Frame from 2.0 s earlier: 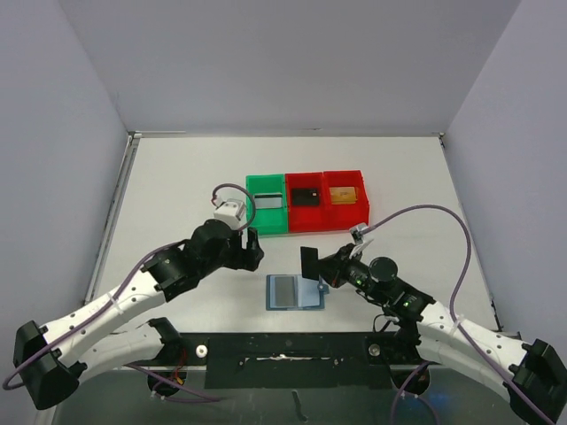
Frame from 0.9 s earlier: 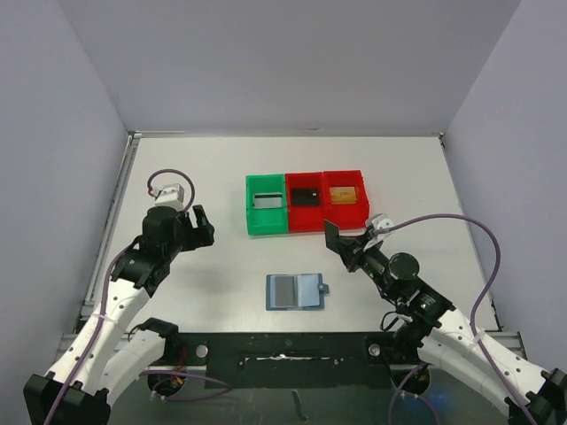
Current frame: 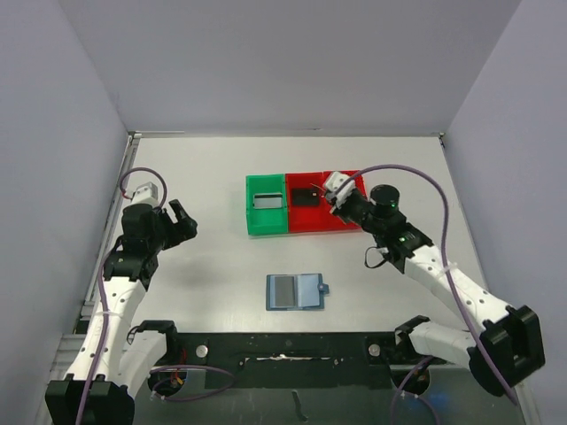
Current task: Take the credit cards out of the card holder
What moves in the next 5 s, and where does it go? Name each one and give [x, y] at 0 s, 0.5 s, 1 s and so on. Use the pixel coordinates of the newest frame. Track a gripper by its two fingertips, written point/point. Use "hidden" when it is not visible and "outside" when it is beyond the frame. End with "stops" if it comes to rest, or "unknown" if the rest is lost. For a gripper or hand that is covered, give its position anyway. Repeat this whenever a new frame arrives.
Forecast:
black credit card: [319, 189] hidden hidden hidden hidden hidden [307, 197] hidden hidden hidden hidden
robot's right gripper: [325, 194]/[325, 194] [312, 194]/[312, 194] [307, 187]/[307, 187] [305, 190]/[305, 190] [302, 193]/[303, 188] [302, 192]/[304, 180] [305, 193]/[310, 191] [305, 208]/[311, 207] [303, 208]/[311, 206] [303, 204]/[308, 203] [302, 201]/[312, 199]

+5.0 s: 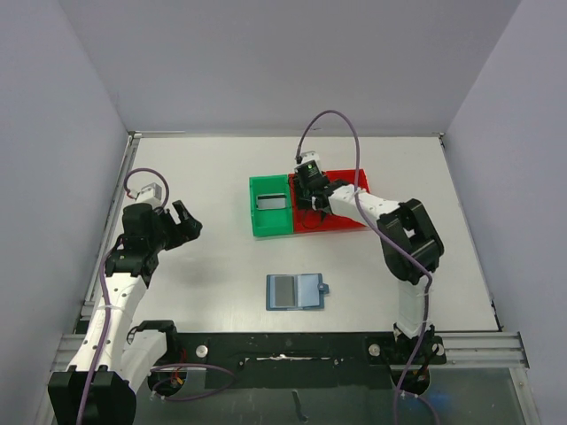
blue card holder: [296, 292] [296, 292] [296, 292] [296, 292] [296, 292] [295, 292] [288, 289] [283, 287] stops
robot's left gripper: [178, 232]/[200, 224] [181, 232]/[202, 225] [184, 233]/[206, 226] [188, 234]/[211, 229] [188, 236]/[212, 231] [188, 236]/[212, 231] [189, 236]/[212, 231] [209, 241]/[228, 237] [249, 272]/[259, 269] [234, 264]/[244, 259] [233, 268]/[244, 263]
robot's right gripper: [302, 201]/[312, 200] [301, 179]/[330, 176] [312, 198]/[336, 200] [288, 243]/[316, 246] [279, 275]/[304, 276] [275, 284]/[295, 283] [279, 283]/[286, 283] [282, 280]/[282, 280] [281, 280]/[282, 281] [258, 281]/[279, 277] [265, 283]/[280, 280]

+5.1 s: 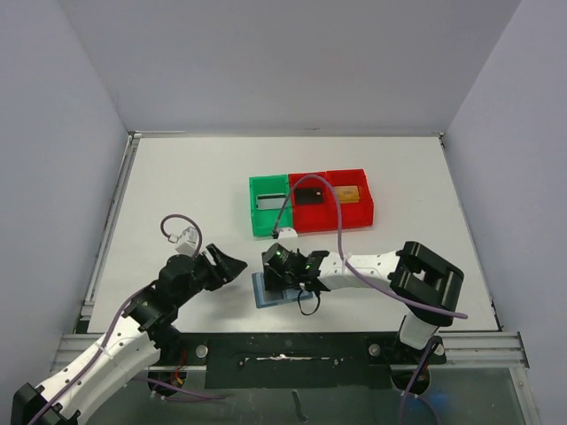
robot's left gripper: [234, 269]/[245, 264] [238, 268]/[248, 264] [230, 269]/[240, 263] [229, 269]/[239, 264] [228, 271]/[238, 265] [249, 277]/[257, 274] [253, 282]/[258, 280] [257, 281]/[261, 279] [259, 284]/[262, 283] [235, 274]/[238, 272] [229, 281]/[233, 279]
robot's right gripper: [266, 282]/[280, 280] [263, 277]/[281, 277] [260, 275]/[282, 272] [259, 277]/[281, 273] [262, 274]/[277, 272] [261, 270]/[274, 271] [261, 270]/[274, 271] [260, 269]/[273, 270] [261, 270]/[271, 271] [251, 276]/[273, 273] [254, 276]/[274, 272]

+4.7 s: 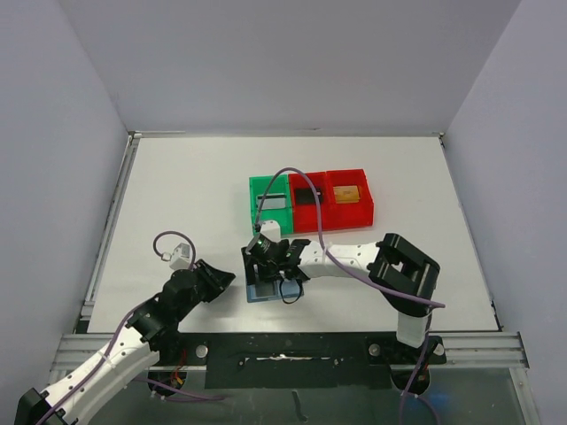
robot's left gripper: [230, 278]/[234, 275] [230, 281]/[234, 279] [234, 278]/[237, 276] [253, 280]/[257, 278] [256, 284]/[261, 282] [264, 286]/[267, 284] [268, 280]/[273, 279] [280, 283]/[287, 282] [265, 276]/[274, 274] [256, 268]/[267, 264] [252, 270]/[263, 265]
robot's right gripper: [250, 277]/[274, 272] [253, 275]/[275, 271] [255, 274]/[272, 271] [256, 271]/[269, 271] [254, 271]/[268, 271] [253, 274]/[272, 274] [268, 262]/[289, 263] [290, 267]/[311, 269] [286, 262]/[302, 262] [277, 264]/[290, 262] [270, 274]/[280, 273]

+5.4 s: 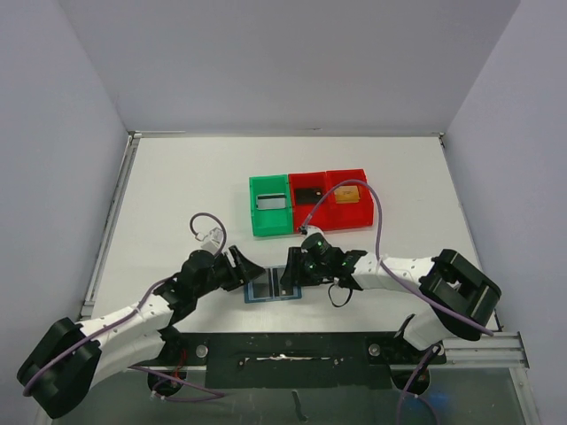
robot's left gripper: [253, 274]/[264, 270] [260, 279]/[269, 275] [270, 276]/[278, 273] [271, 278]/[279, 275] [273, 278]/[278, 276] [273, 278]/[274, 278] stops

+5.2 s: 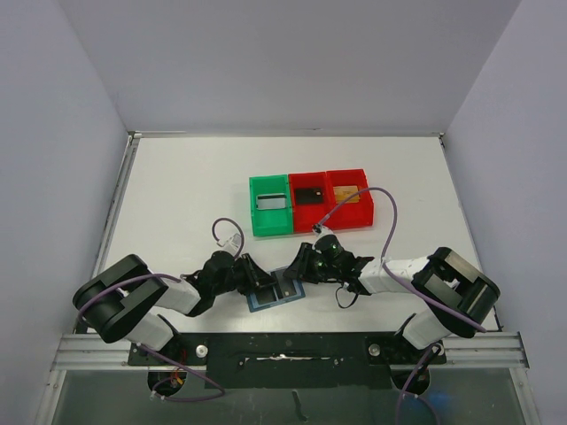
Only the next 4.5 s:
robot's right gripper: [284, 276]/[288, 277] [283, 280]/[287, 281] [281, 290]/[285, 291] [290, 283]/[297, 284] [288, 286]/[292, 287] [288, 286]/[292, 287] [288, 285]/[292, 286] [289, 281]/[294, 281] [285, 285]/[290, 285] [290, 284]/[295, 285]

